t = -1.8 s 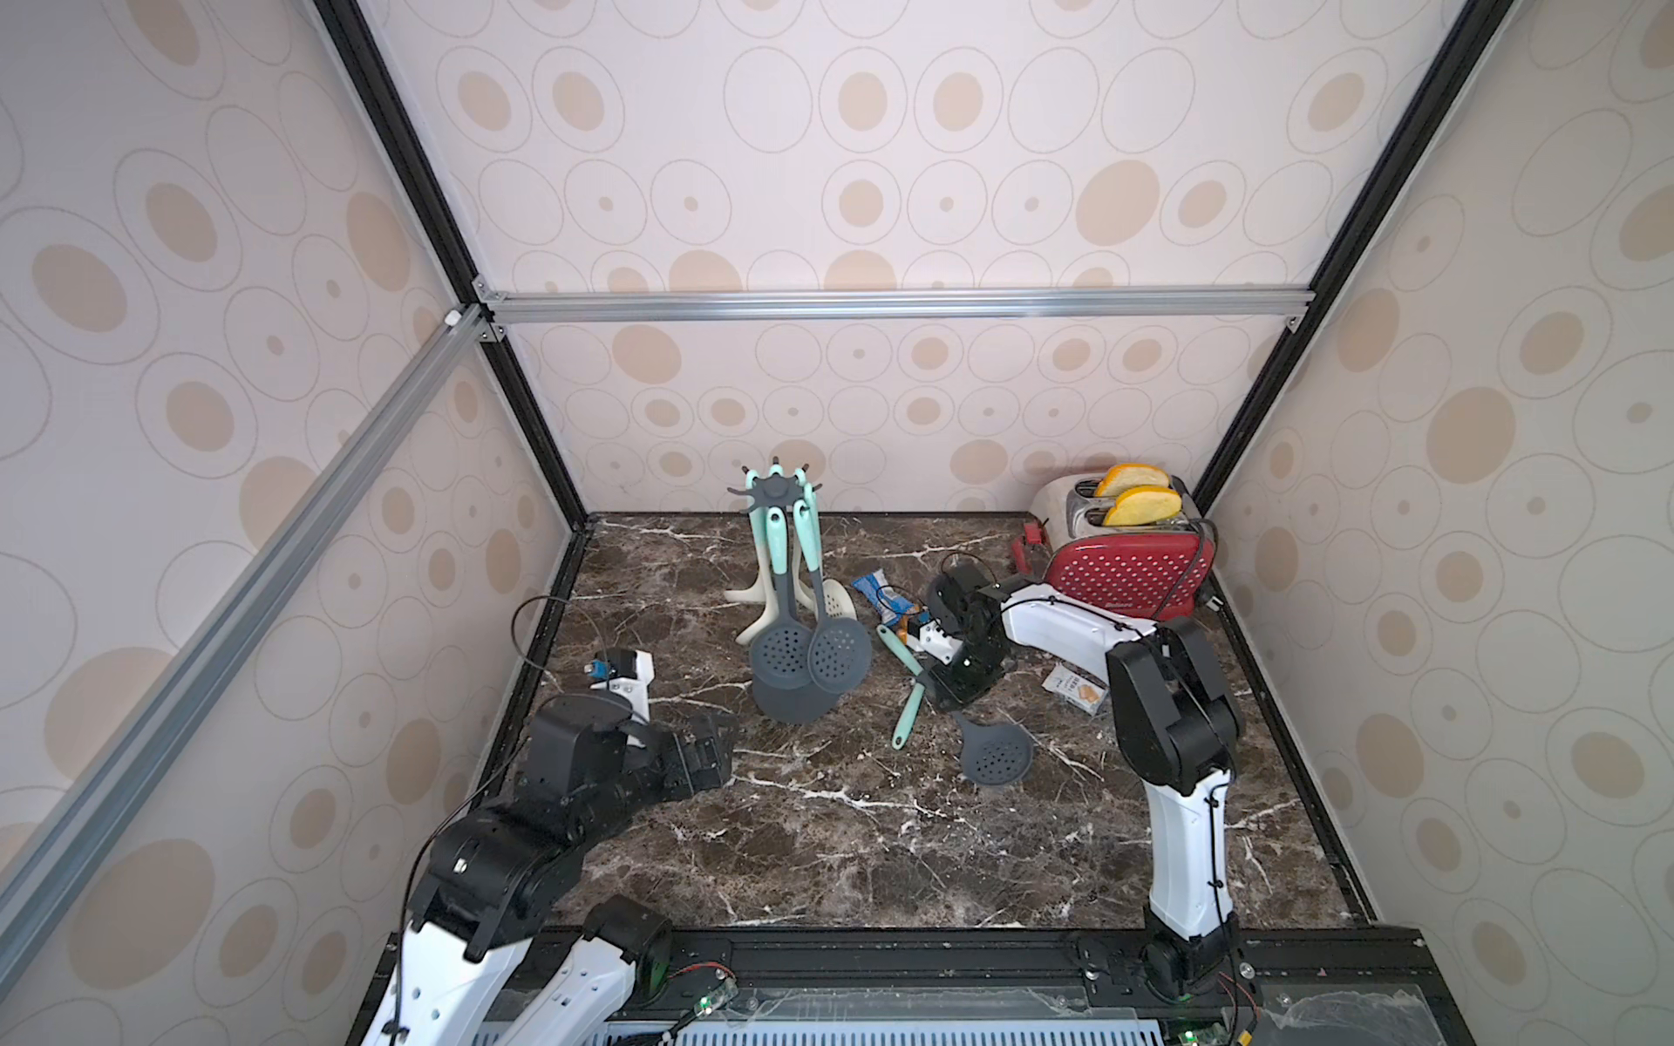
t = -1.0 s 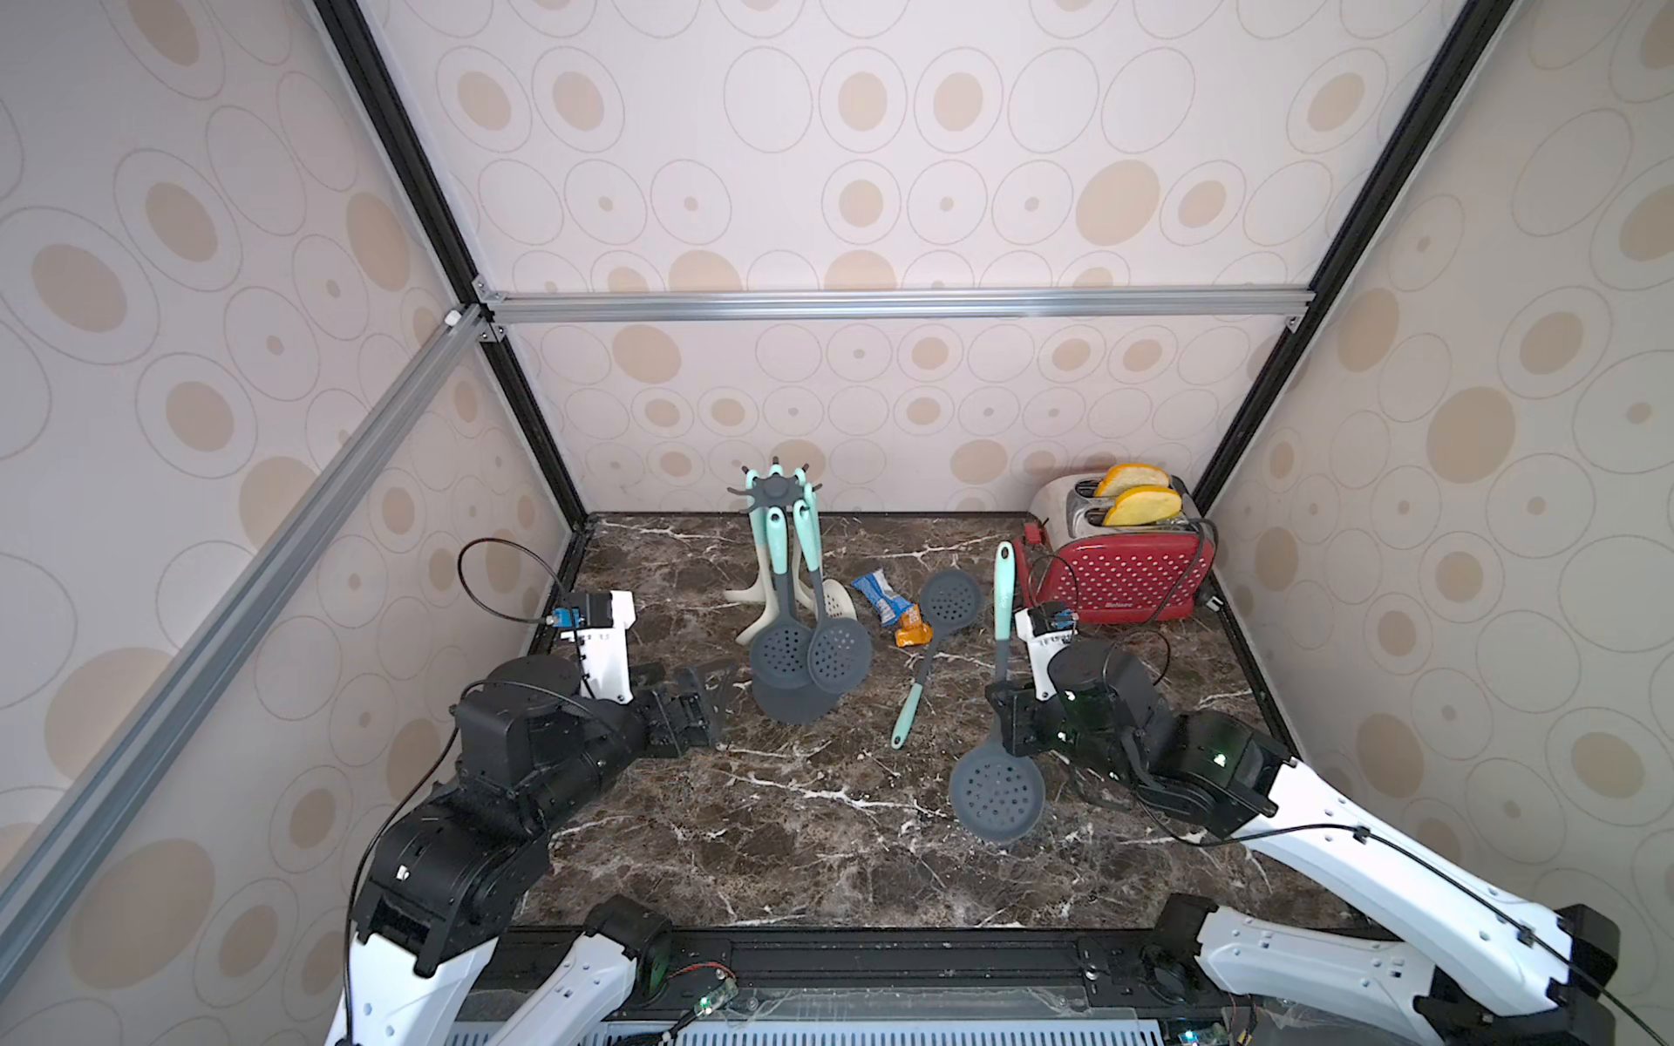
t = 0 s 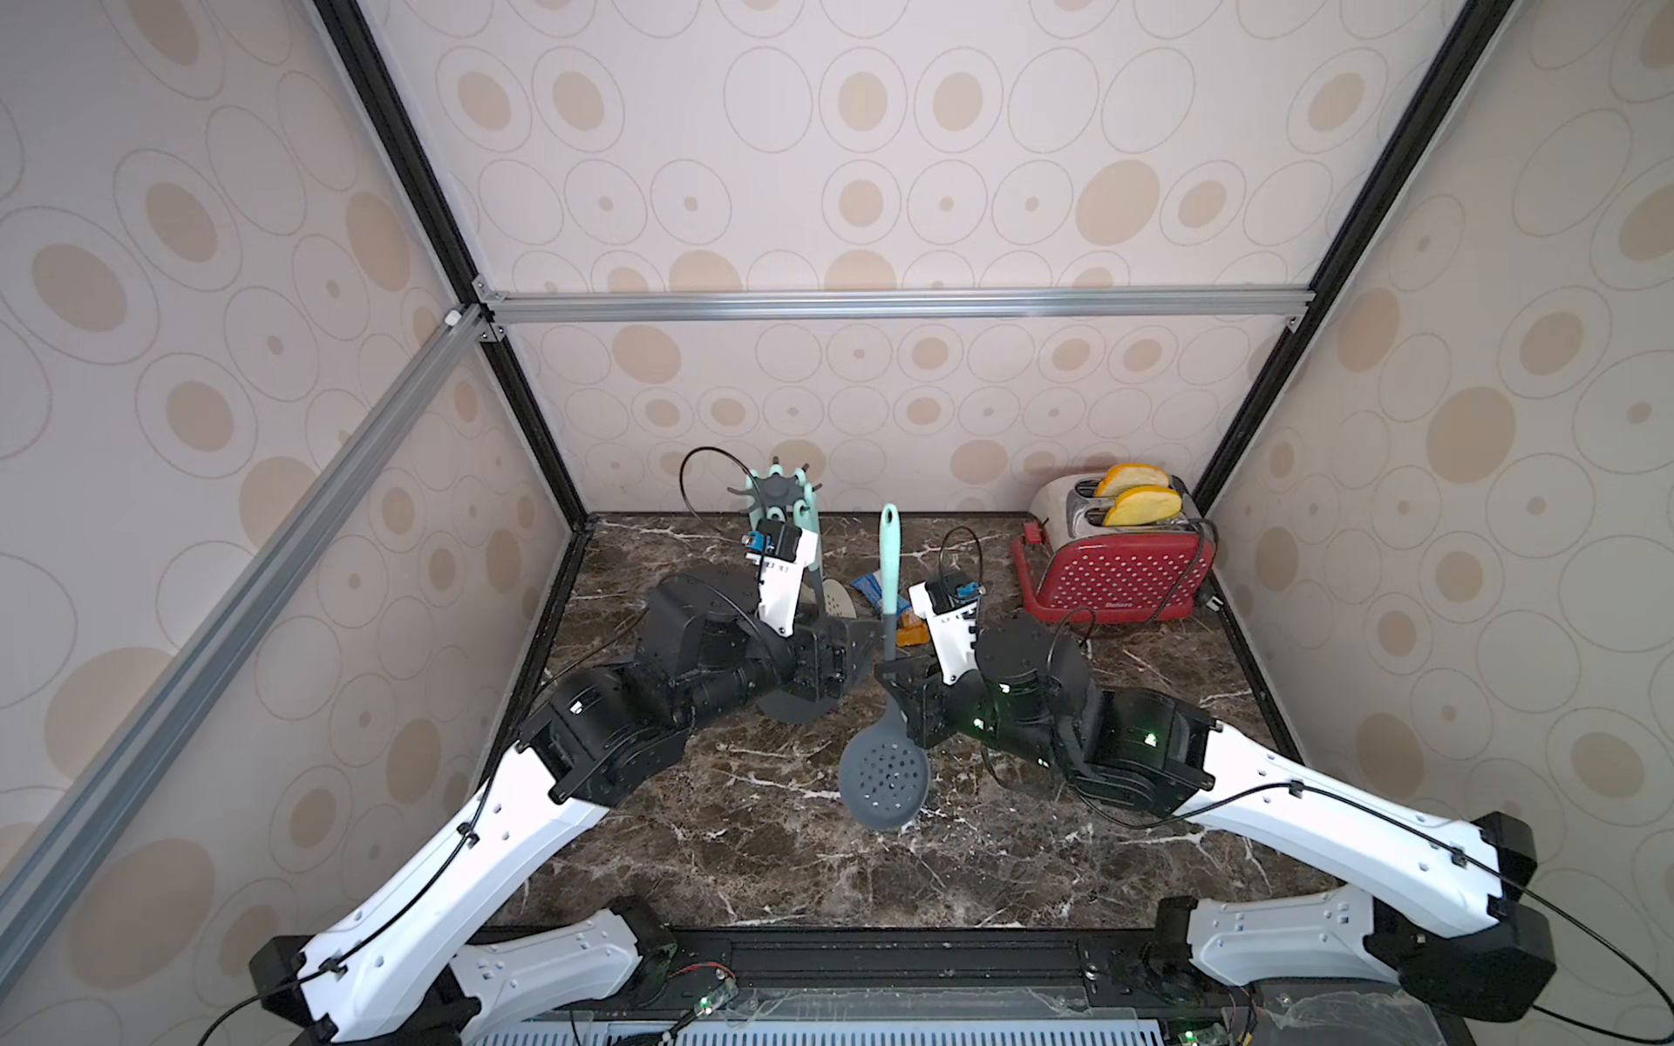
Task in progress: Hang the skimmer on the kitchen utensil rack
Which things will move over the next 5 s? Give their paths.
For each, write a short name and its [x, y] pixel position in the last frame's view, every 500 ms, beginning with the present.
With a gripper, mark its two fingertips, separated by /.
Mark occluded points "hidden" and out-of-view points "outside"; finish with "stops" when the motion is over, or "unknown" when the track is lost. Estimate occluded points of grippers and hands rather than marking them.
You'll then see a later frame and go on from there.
grey skimmer with mint handle: [887, 675] [878, 678] [861, 678] [796, 704] [774, 722] [753, 745] [733, 721] [714, 685] [716, 654] stops
robot's left gripper: [823, 613]/[879, 626] [860, 603]/[896, 612] [886, 599]/[892, 601] [823, 649]/[830, 654] [821, 669]/[828, 675] [804, 683]/[811, 690] [772, 675]/[779, 681] [741, 611]/[748, 613] [737, 578]/[744, 579] stops
robot's right gripper: [878, 669]/[885, 666] [870, 674]/[877, 671] [865, 672]/[884, 663] [943, 588]/[985, 576] [859, 606]/[886, 603] [847, 621]/[852, 621] [850, 595]/[885, 595] [932, 595]/[976, 567] [933, 620]/[975, 587] stops

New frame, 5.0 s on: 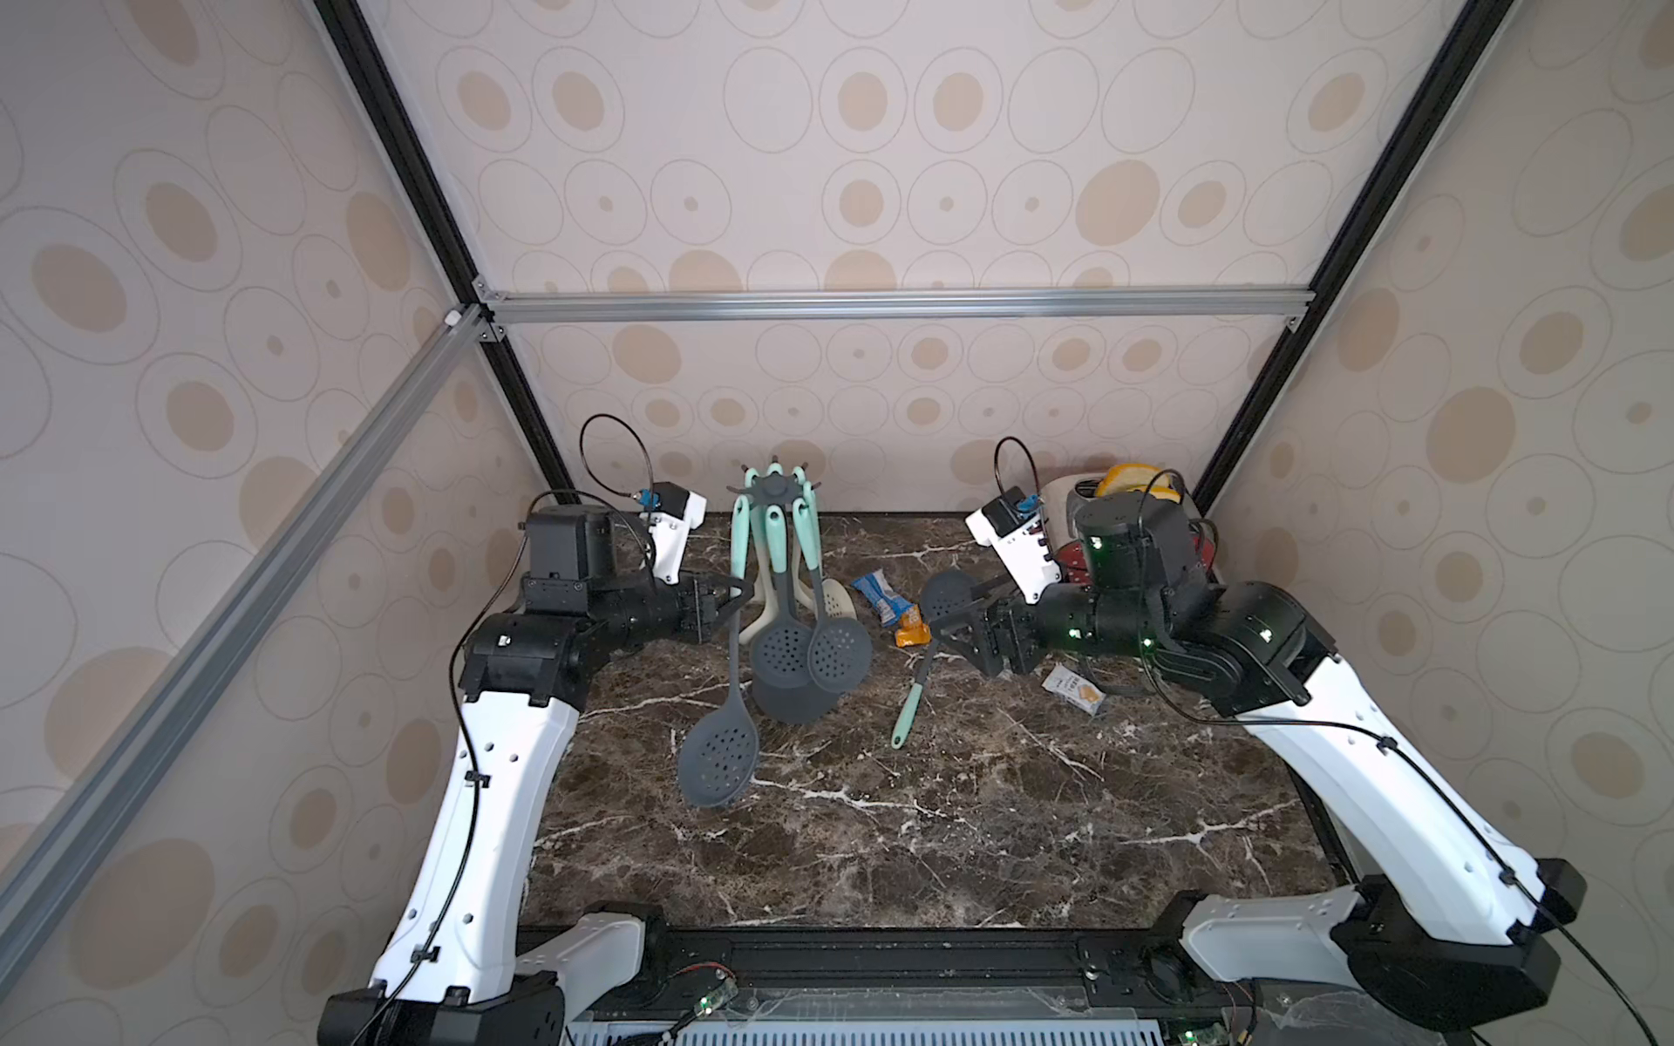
grey skimmer with mint handle: [727, 662] [730, 662] [738, 638] [761, 617] stops
grey skimmer with mint handle: [934, 654] [934, 654] [934, 654] [934, 654] [934, 654] [934, 654] [929, 654] [991, 667] [1009, 615] [959, 673] [945, 688]
robot's left gripper: [741, 588]/[747, 588] [743, 590]/[749, 590] [735, 589]/[753, 591] [658, 618]/[712, 621] [704, 717]/[756, 732] [721, 715]/[771, 732] [714, 715]/[764, 730] [679, 681]/[740, 696] [717, 636]/[790, 661] [763, 644]/[829, 674] [821, 671]/[880, 709]
robot's right gripper: [933, 627]/[973, 595] [930, 635]/[969, 603] [933, 651]/[974, 618] [956, 656]/[1020, 632] [937, 675]/[983, 671] [910, 670]/[948, 668] [919, 677]/[932, 677] [986, 686]/[995, 687] [1013, 633]/[1022, 627] [983, 679]/[983, 667] [971, 660]/[967, 650]

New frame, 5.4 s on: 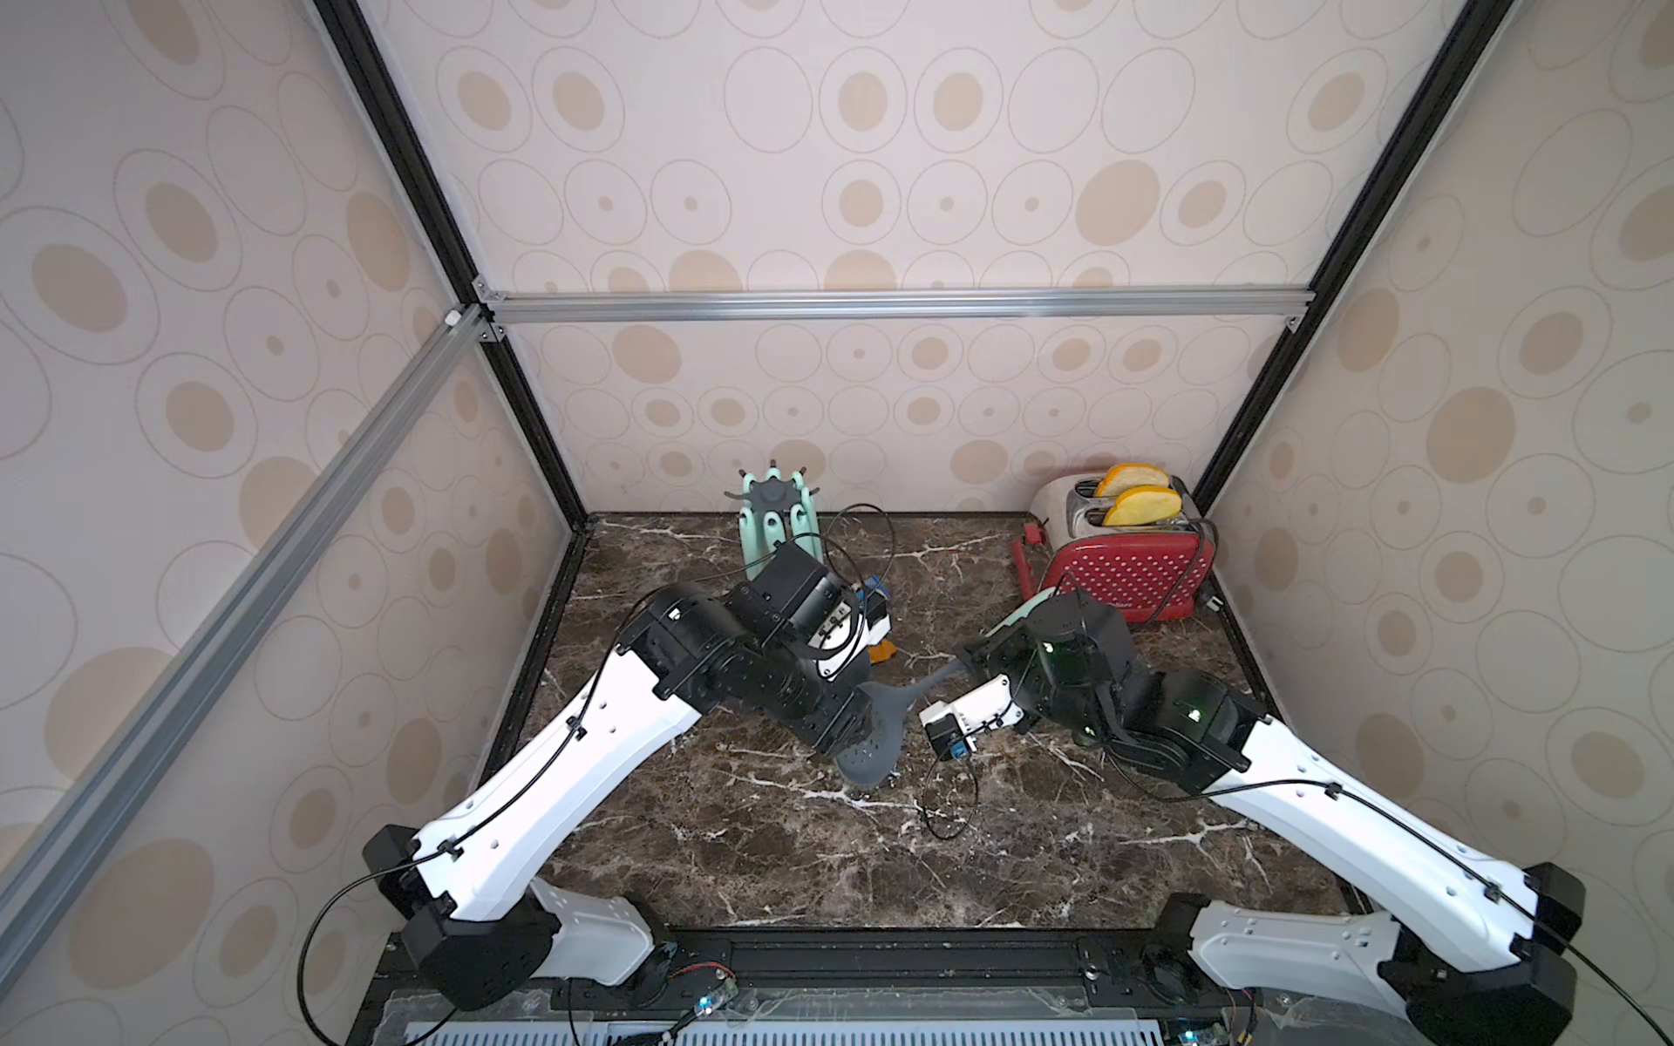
grey skimmer with mint handle: [939, 690] [923, 688] [892, 656] [903, 643] [893, 670] [879, 706] [846, 726] [820, 733] [806, 734] [751, 759] [711, 736]
robot's left gripper: [830, 705]/[870, 733] [828, 719]/[832, 721] [793, 720]/[797, 721] [811, 711]/[816, 713] [817, 715]/[821, 716] [775, 633]/[832, 668] [821, 635]/[872, 684] [863, 651]/[894, 686] [873, 661]/[881, 670] [825, 677]/[834, 686] [766, 675]/[776, 682]
robot's right gripper: [964, 657]/[959, 647] [963, 671]/[946, 608] [1006, 612]/[1067, 557] [998, 552]/[1012, 537] [1002, 519]/[1003, 519] [952, 585]/[957, 583] [925, 602]/[931, 604] [899, 614]/[904, 617] [888, 618]/[894, 621] [887, 611]/[951, 602] [929, 637]/[990, 583]

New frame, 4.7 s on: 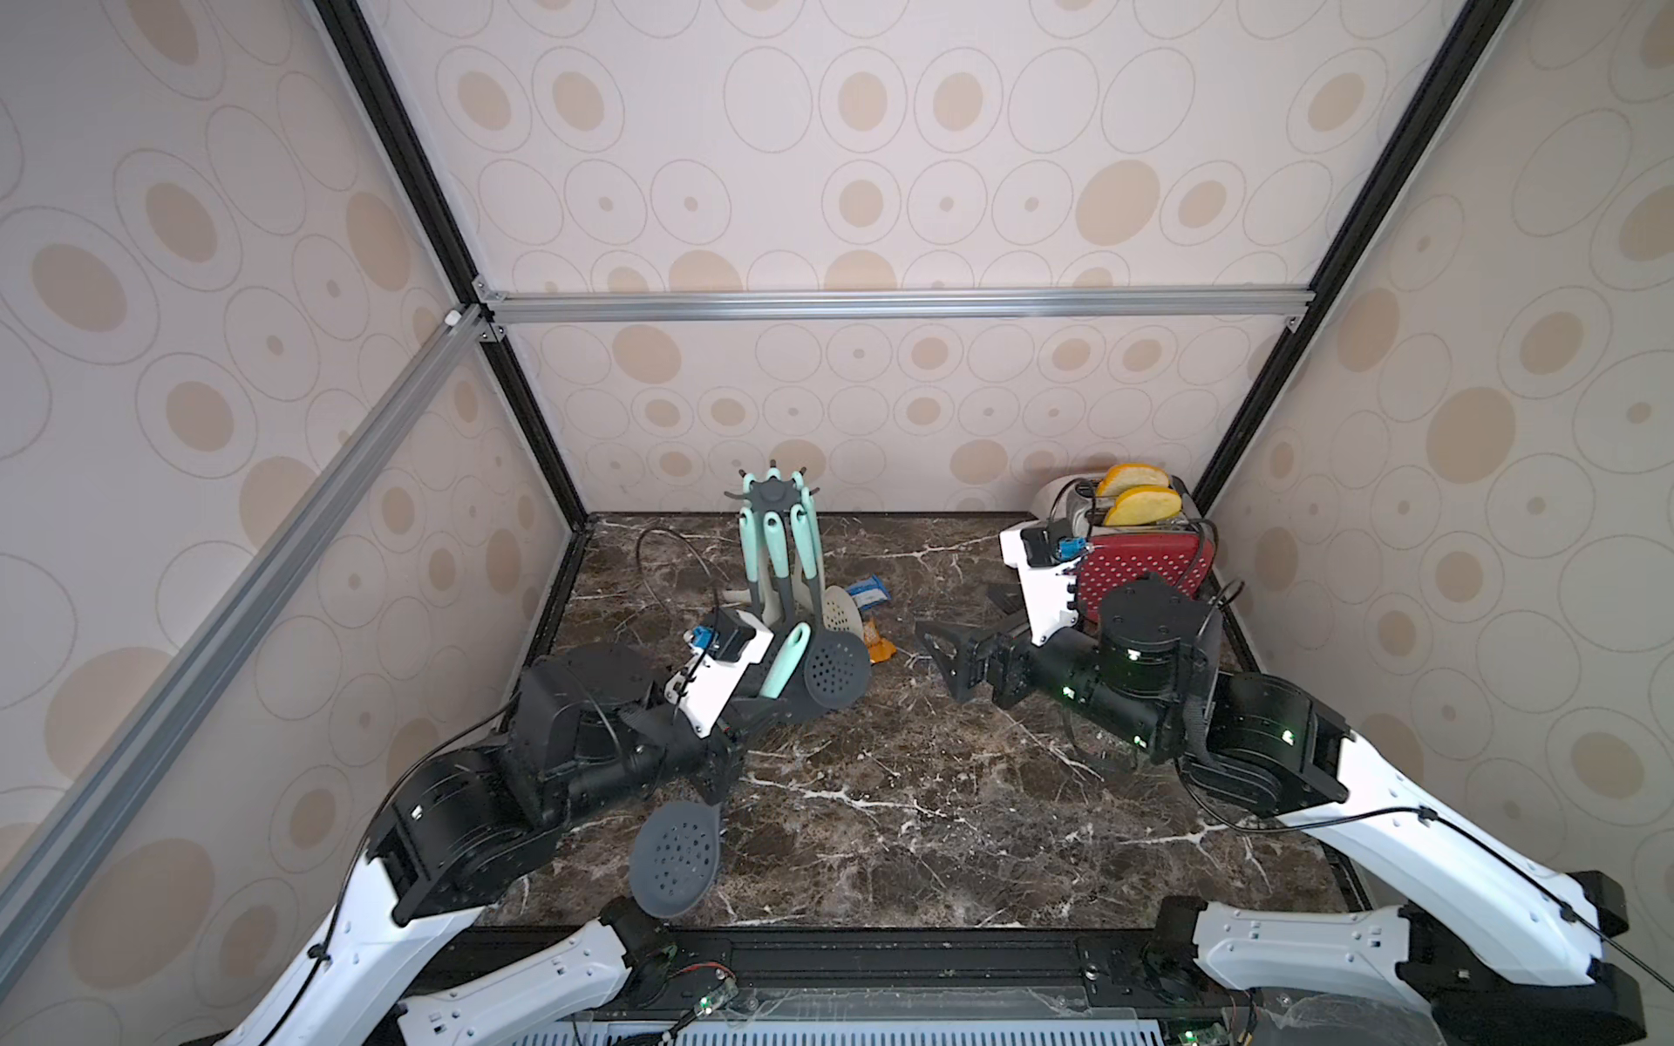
grey skimmer with mint handle: [717, 779] [708, 707] [692, 666] [679, 638] [683, 639] [688, 641] [705, 628] [722, 615] [735, 604] stops
robot's left gripper: [782, 696]/[792, 705] [746, 623]/[756, 627] [697, 556]/[706, 556] [706, 554]/[715, 555] [715, 553]/[723, 554] [719, 560]/[726, 561] [730, 562]/[737, 564] [669, 565]/[708, 569] [645, 605]/[697, 606] [660, 651]/[716, 644] [586, 653]/[659, 627]
robot's right gripper: [920, 625]/[990, 589] [936, 622]/[987, 571] [917, 617]/[956, 555] [871, 567]/[907, 507] [859, 563]/[895, 506] [858, 569]/[894, 513] [864, 574]/[899, 517] [873, 580]/[914, 524] [908, 610]/[962, 563] [958, 649]/[1015, 611] [1047, 650]/[1121, 639]

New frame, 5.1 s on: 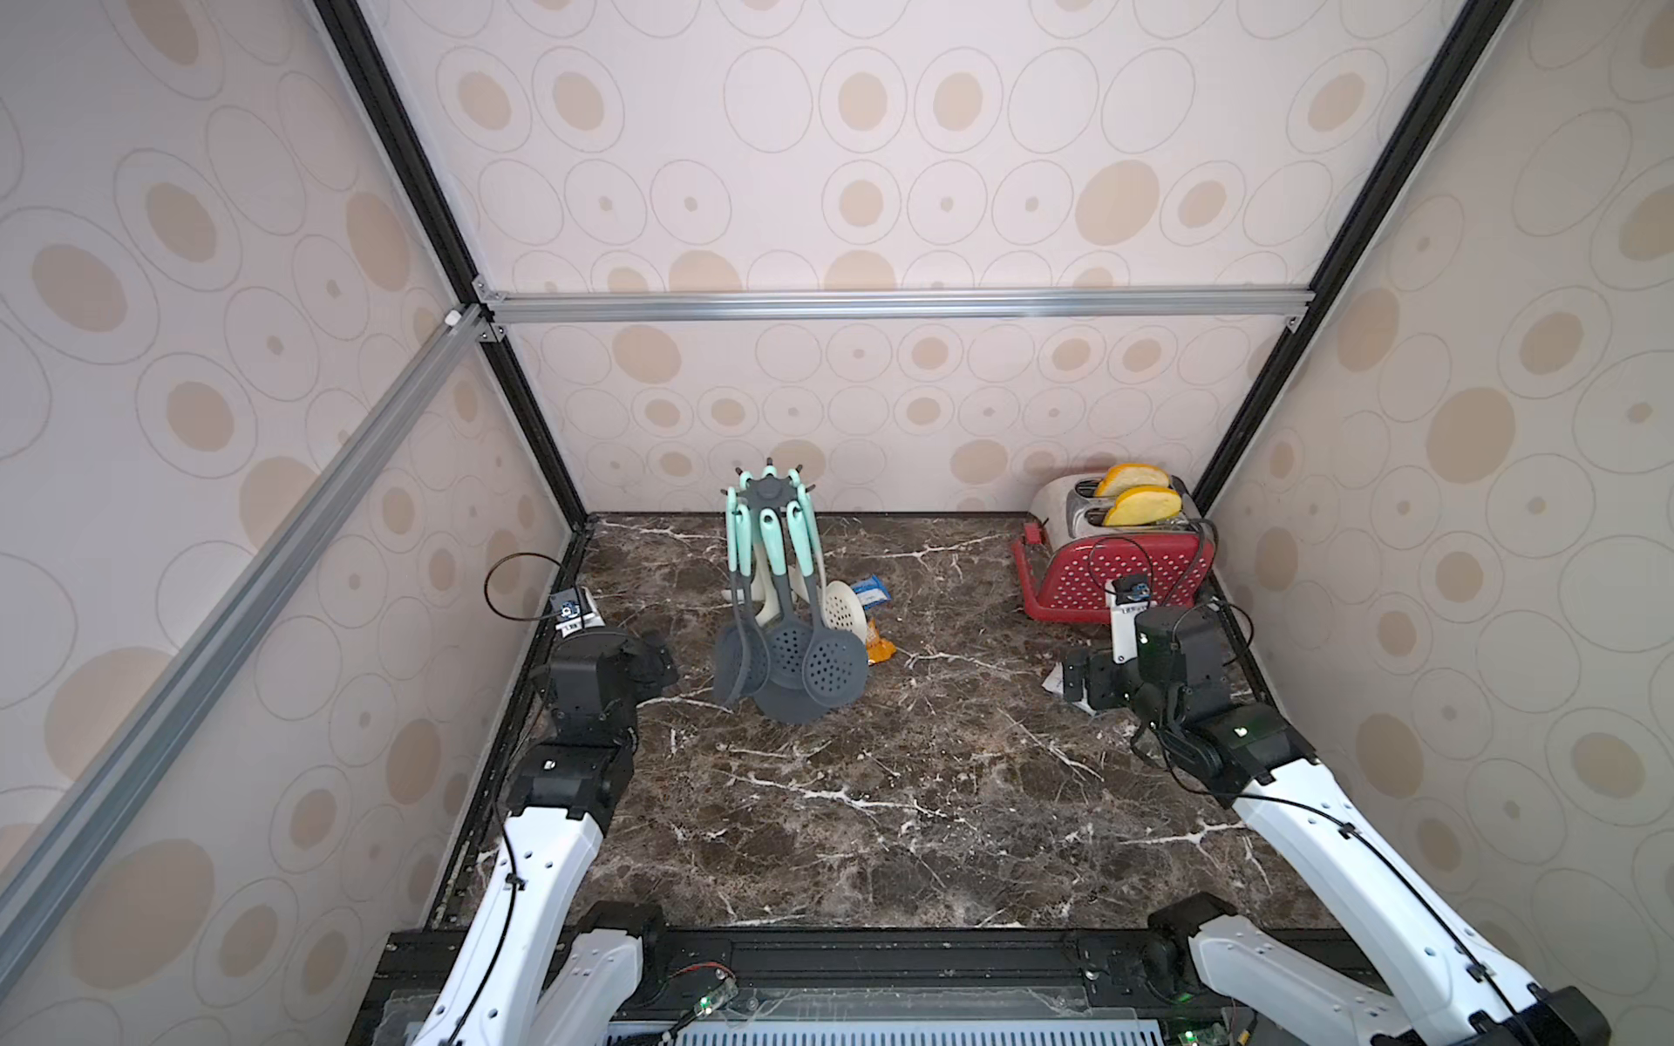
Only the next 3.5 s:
robot's left gripper: [570, 661]/[643, 631] [568, 676]/[639, 655] [598, 640]/[664, 628] [597, 645]/[664, 632] [625, 666]/[687, 657] stops
robot's right gripper: [1064, 651]/[1140, 642] [1105, 664]/[1179, 654] [1100, 663]/[1168, 656] [1091, 659]/[1158, 652] [1093, 659]/[1160, 653] [1096, 659]/[1164, 655] [1086, 673]/[1152, 665] [1089, 659]/[1155, 651]

